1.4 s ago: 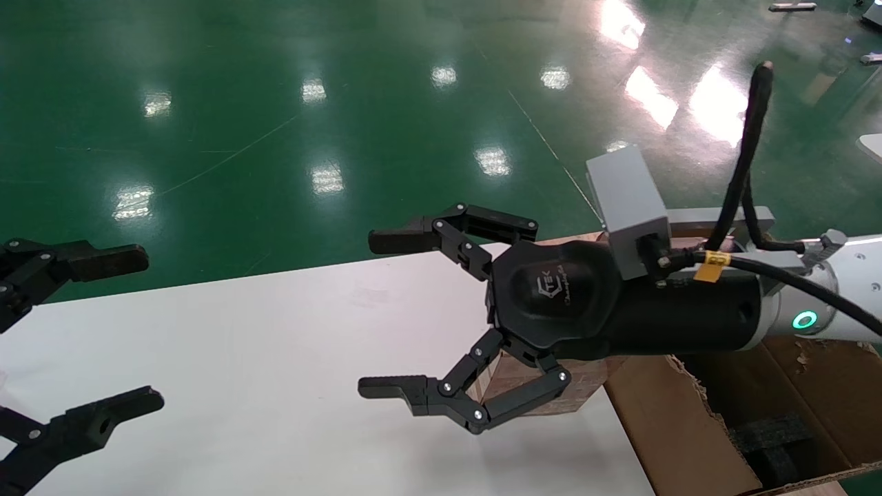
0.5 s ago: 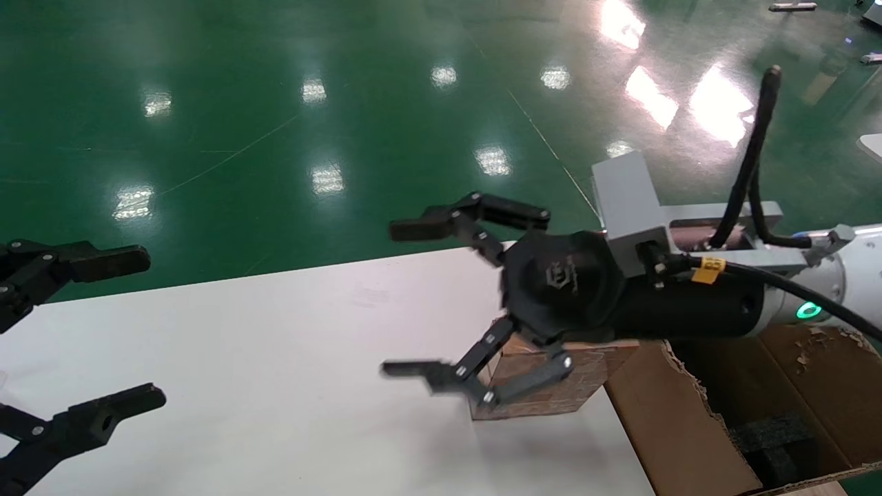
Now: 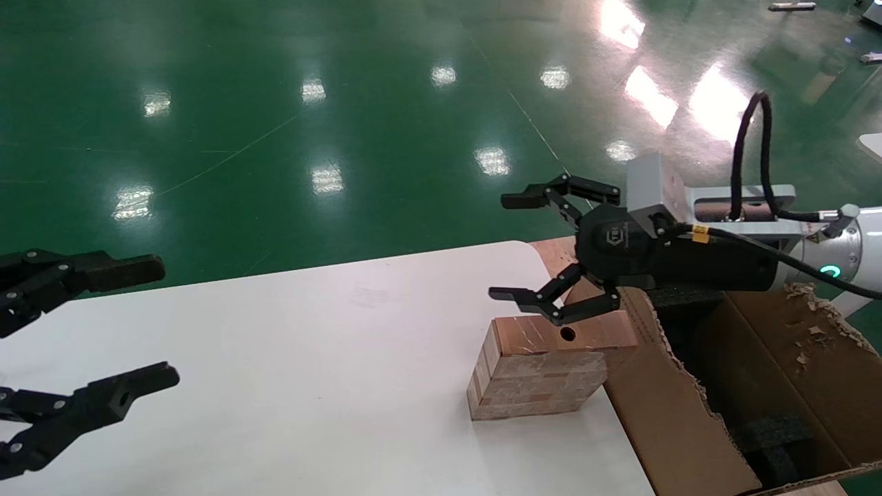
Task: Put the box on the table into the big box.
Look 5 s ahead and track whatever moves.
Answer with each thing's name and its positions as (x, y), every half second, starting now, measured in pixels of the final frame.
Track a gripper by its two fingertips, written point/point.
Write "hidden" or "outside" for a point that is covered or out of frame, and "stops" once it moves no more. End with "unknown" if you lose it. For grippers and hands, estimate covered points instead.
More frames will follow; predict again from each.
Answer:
small brown cardboard box with a hole: (547, 365) (547, 365) (547, 365) (547, 365) (547, 365) (547, 365) (547, 365) (547, 365) (548, 368) (542, 337) (511, 196)
robot's left gripper: (75, 375)/(67, 275) (90, 344)/(85, 295) (93, 324)/(92, 311) (93, 320)/(92, 314) (93, 320)/(92, 314) (93, 320)/(92, 314) (93, 320)/(92, 314) (93, 325)/(91, 309) (88, 348)/(83, 291) (72, 379)/(63, 272) (63, 391)/(54, 267)
robot's right gripper: (486, 292)/(494, 219) (521, 314)/(526, 249) (540, 338)/(544, 275) (556, 355)/(557, 293) (562, 366)/(561, 303) (567, 376)/(564, 314) (570, 380)/(566, 317) (569, 378)/(565, 316) (565, 374)/(562, 323) (551, 349)/(550, 320) (537, 199)/(541, 171)

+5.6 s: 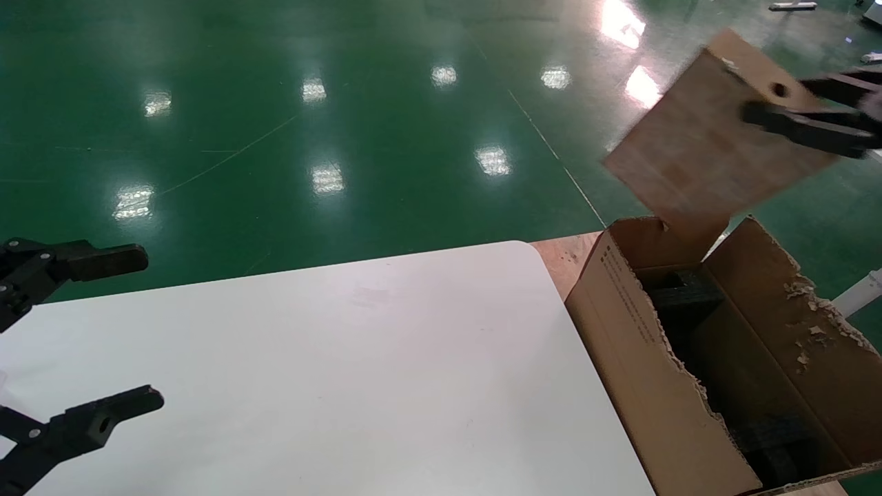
small brown cardboard box with a hole: (722, 136) (779, 220) (785, 257) (791, 294) (797, 327) (799, 340) (801, 344) (800, 344) (791, 334) (774, 311) (787, 317)
robot's right gripper: (732, 121)/(749, 104) (794, 191)/(813, 180) (795, 235)/(817, 228) (811, 271)/(834, 266) (827, 296)/(851, 291) (834, 312)/(858, 308) (838, 324)/(862, 319) (827, 316)/(850, 311) (805, 294)/(827, 289) (796, 281)/(817, 276) (810, 281)/(832, 275)

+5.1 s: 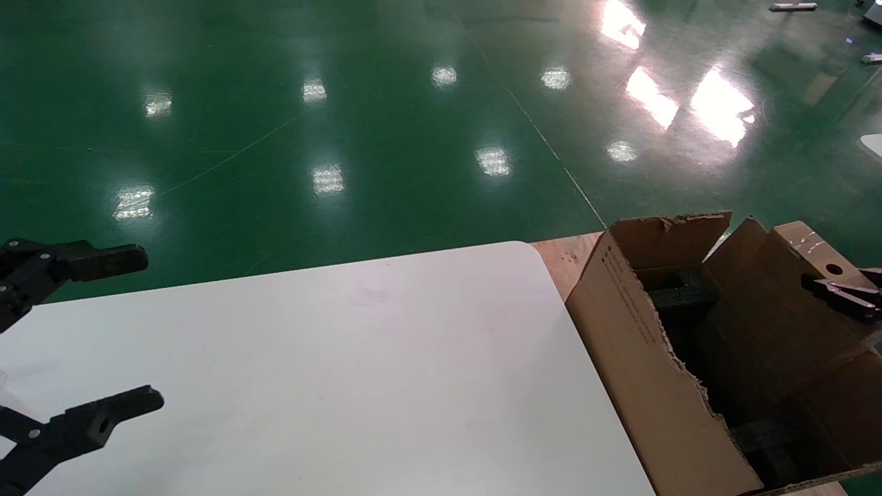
small brown cardboard box with a hole: (790, 318) (792, 328) (793, 337) (795, 347) (795, 352) (776, 359) (744, 366) (736, 371) (734, 375) stops
robot's right gripper: (809, 281)/(831, 275) (809, 296)/(831, 291) (810, 316)/(832, 311) (811, 340)/(832, 335) (813, 349)/(834, 344) (811, 352)/(833, 346) (809, 356)/(841, 348) (781, 333)/(826, 318) (695, 242)/(739, 214) (602, 142)/(647, 94) (569, 131)/(612, 75)

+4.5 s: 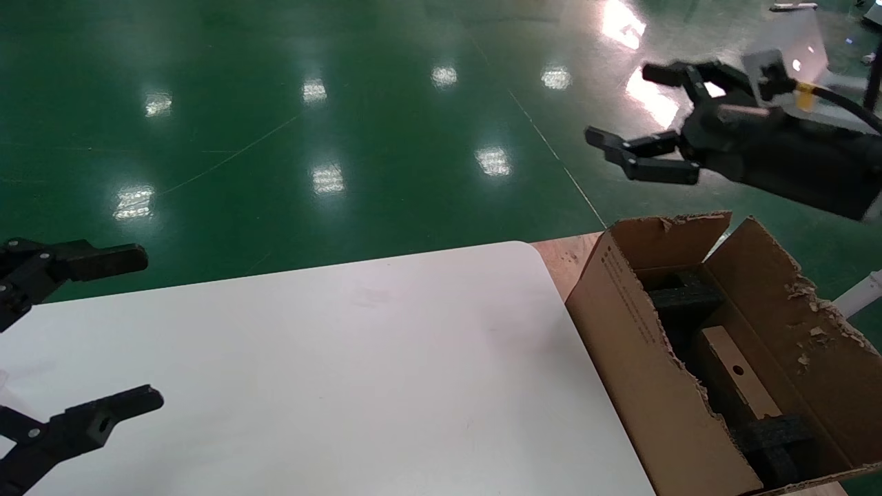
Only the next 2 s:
robot's right gripper: (602, 142)/(647, 94) (569, 131)/(612, 75) (474, 154)/(507, 83) (394, 218)/(416, 128) (358, 292)/(372, 187)

